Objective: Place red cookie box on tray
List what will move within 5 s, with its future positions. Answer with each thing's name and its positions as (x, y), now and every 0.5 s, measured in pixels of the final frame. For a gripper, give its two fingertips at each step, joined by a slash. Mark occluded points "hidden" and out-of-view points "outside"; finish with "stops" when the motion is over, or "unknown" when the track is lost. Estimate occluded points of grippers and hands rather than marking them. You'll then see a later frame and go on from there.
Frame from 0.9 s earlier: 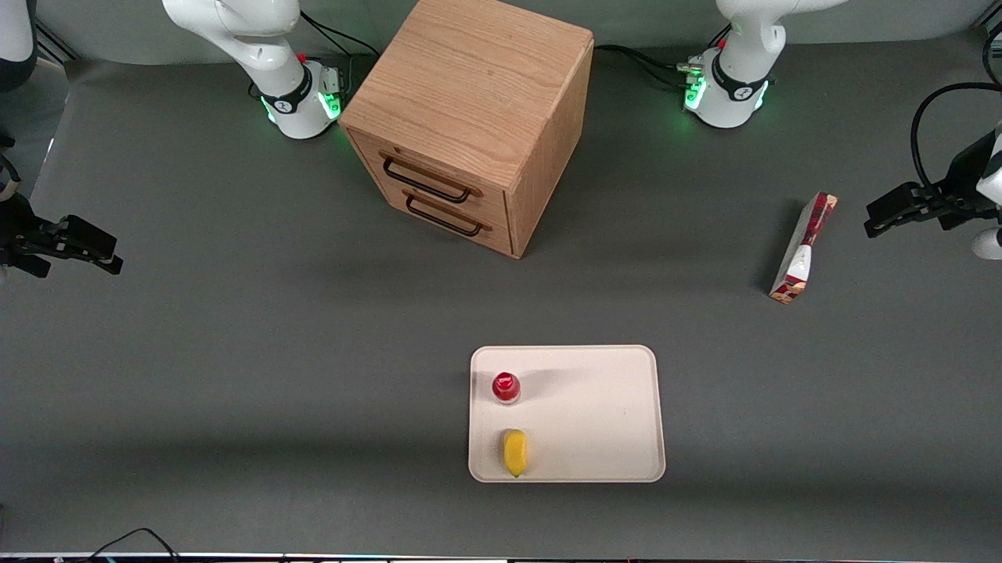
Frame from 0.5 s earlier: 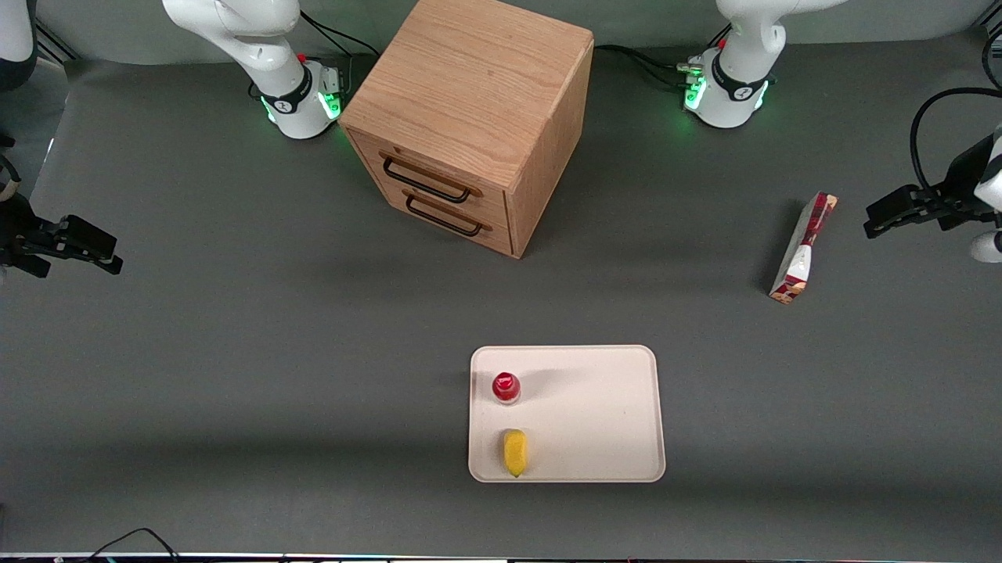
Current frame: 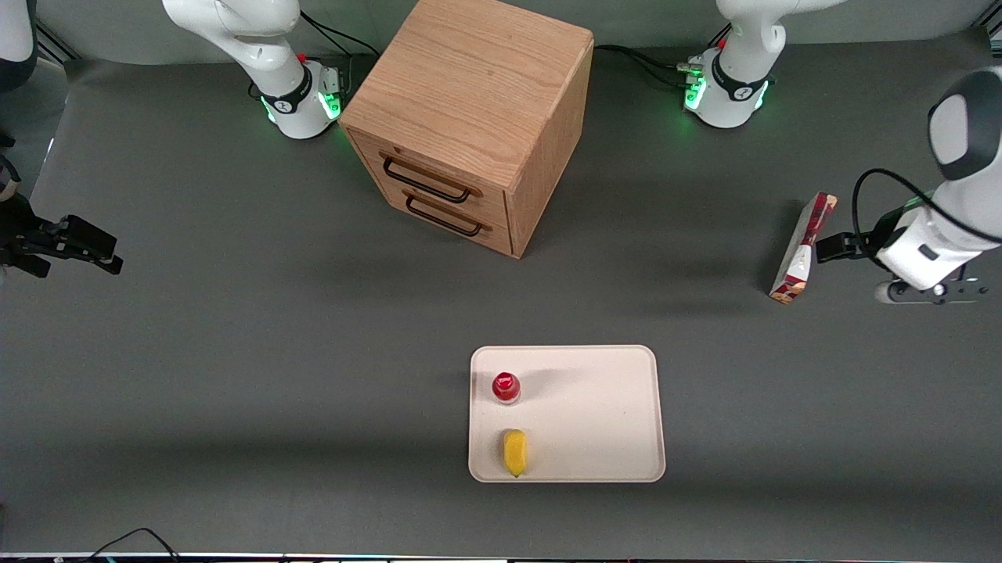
red cookie box: (803, 247) (803, 247) (803, 247) (803, 247) (798, 246) (812, 257) (825, 269) (760, 316) (695, 363) (639, 404) (640, 404)
right gripper: (880, 292)/(939, 292) (833, 273)/(885, 278) (786, 253)/(830, 264) (786, 247)/(828, 258) (792, 249)/(814, 253) (806, 264)/(834, 268) (820, 280)/(855, 283) (753, 332)/(784, 335) (687, 385)/(712, 386) (634, 431)/(657, 430) (662, 434)/(700, 432)

